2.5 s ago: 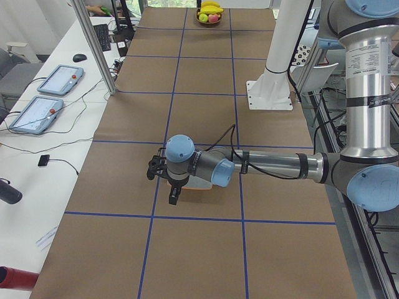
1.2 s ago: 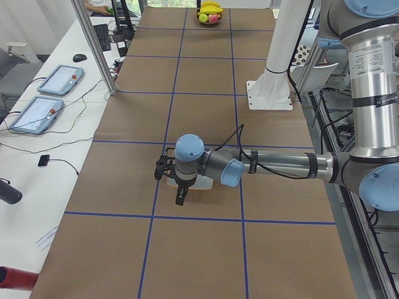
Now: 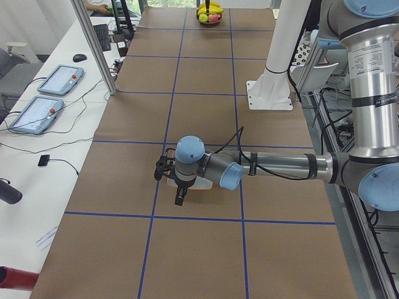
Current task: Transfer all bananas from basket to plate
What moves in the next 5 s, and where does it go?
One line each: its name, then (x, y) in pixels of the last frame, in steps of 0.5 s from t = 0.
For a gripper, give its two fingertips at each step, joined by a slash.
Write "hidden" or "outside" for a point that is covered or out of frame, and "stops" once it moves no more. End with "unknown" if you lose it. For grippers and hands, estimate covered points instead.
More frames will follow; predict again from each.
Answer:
yellow banana: (210, 4) (210, 5) (209, 5) (209, 5) (208, 6) (206, 6) (204, 6) (198, 7) (187, 10) (182, 21) (183, 38)
robot's left gripper: (180, 201)/(186, 181) (179, 200)/(185, 180) (179, 201)/(185, 181) (179, 201)/(185, 181) (180, 200)/(185, 180) (179, 200)/(185, 180) (180, 200)/(186, 181) (179, 200)/(185, 180) (168, 184)/(173, 164) (158, 141)/(160, 124) (164, 104)/(162, 88)
robot's right gripper: (208, 13)/(208, 8) (213, 11)/(213, 5) (211, 13)/(212, 6) (210, 14)/(211, 7) (210, 14)/(212, 8) (211, 14)/(212, 10) (209, 12)/(210, 9) (204, 6)/(205, 3) (192, 8)/(193, 6) (184, 22)/(185, 21) (185, 41)/(186, 40)

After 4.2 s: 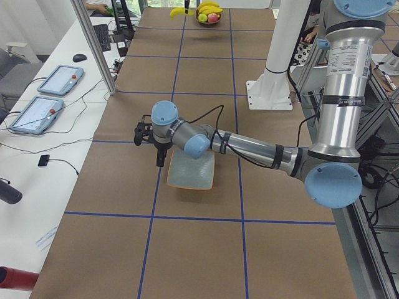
yellow banana: (181, 12) (182, 29) (183, 46) (184, 55) (185, 57) (185, 58) (186, 59) (187, 59) (187, 59) (189, 65) (190, 101)
robot's left gripper: (161, 164)/(165, 145) (161, 121)/(161, 104) (165, 94)/(162, 79) (168, 79)/(163, 64) (174, 68)/(168, 53) (177, 66)/(171, 51) (179, 65)/(173, 51) (179, 62)/(175, 53) (179, 60)/(176, 54) (182, 68)/(179, 62) (184, 100)/(182, 93)
robot's right gripper: (187, 14)/(187, 12) (184, 32)/(185, 31) (187, 48)/(188, 47) (191, 60)/(191, 60) (194, 62)/(195, 63) (194, 60)/(194, 61) (192, 59)/(192, 60) (192, 59)/(192, 61) (194, 55)/(193, 59) (196, 47)/(195, 52) (193, 43)/(193, 46)

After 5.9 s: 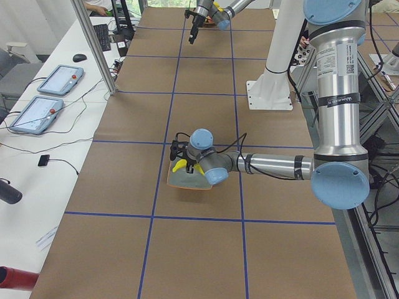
yellow banana: (190, 166) (191, 174) (192, 174) (194, 172) (195, 171) hidden hidden hidden hidden hidden hidden
robot's left gripper: (188, 167)/(189, 160) (186, 176)/(187, 169) (184, 177)/(186, 163) (179, 176)/(182, 158) (174, 179)/(178, 161) (169, 188)/(176, 170) stops
robot's right gripper: (190, 42)/(191, 44) (189, 42)/(191, 44) (189, 42)/(190, 44) (189, 40)/(190, 42) (191, 34)/(192, 34) (192, 22)/(192, 20) (196, 15)/(196, 11) (202, 7)/(200, 2) (208, 4)/outside (210, 4)/outside (212, 5)/outside

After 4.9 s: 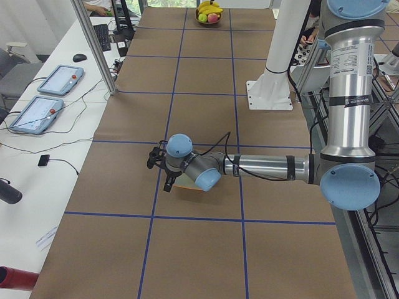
yellow banana: (208, 5) (207, 5) (206, 4) (204, 3) (201, 1) (192, 3) (183, 16) (180, 29) (183, 39) (186, 48) (187, 51)
robot's left gripper: (168, 188)/(175, 170) (168, 188)/(175, 170) (168, 188)/(175, 170) (168, 187)/(175, 170) (168, 186)/(174, 168) (159, 172)/(163, 154) (152, 137)/(153, 119) (161, 102)/(159, 85) (171, 73)/(167, 57) (177, 60)/(172, 45) (179, 57)/(173, 42)
robot's right gripper: (212, 5)/outside (212, 5)/(209, 0) (211, 5)/(210, 2) (208, 4)/(206, 2) outside (196, 2)/outside (184, 15)/(183, 13) (181, 31)/(181, 30) (187, 43)/(187, 43) (190, 50)/(190, 50) (192, 52)/(192, 52)

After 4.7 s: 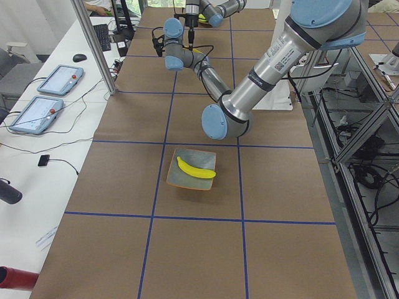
yellow banana: (186, 51) (188, 51) (188, 52) (189, 53) (189, 53) (187, 62) (185, 75) (182, 89) (180, 121) (178, 156) (178, 176)
robot's left gripper: (178, 59)/(172, 44) (180, 57)/(174, 42) (183, 56)/(177, 42) (185, 56)/(179, 42) (185, 54)/(181, 44) (184, 53)/(181, 46) (184, 59)/(181, 52) (180, 91)/(178, 84) (180, 134)/(180, 126) (173, 168)/(174, 160) (172, 176)/(173, 168)
robot's right gripper: (190, 51)/(191, 51) (193, 51)/(193, 52) (192, 50)/(192, 51) (192, 50)/(192, 51) (192, 50)/(192, 51) (192, 47)/(192, 49) (193, 41)/(192, 43) (191, 36)/(192, 37) (190, 32)/(191, 32) stops

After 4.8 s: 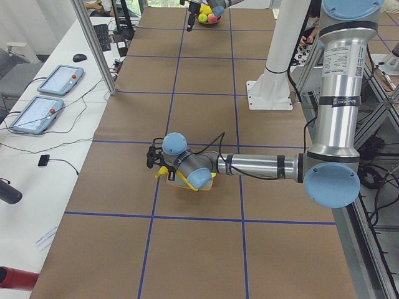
yellow banana: (177, 176) (179, 176) (181, 177) (183, 178) (186, 177) (188, 175) (190, 173) stops
robot's left gripper: (172, 175)/(173, 166) (173, 177)/(174, 169) (174, 177)/(175, 169) (178, 179)/(178, 170) (179, 178)/(179, 170) (178, 179)/(178, 161) (175, 171)/(176, 153) (174, 165)/(176, 147) (175, 160)/(176, 142) stops
robot's right gripper: (188, 32)/(190, 32) (188, 32)/(190, 31) (188, 32)/(190, 31) (189, 32)/(190, 31) (189, 32)/(190, 31) (188, 31)/(190, 30) (190, 25)/(191, 24) (196, 13)/(196, 10) (202, 9)/(201, 5) (203, 6)/(201, 1) (206, 7)/(207, 1)

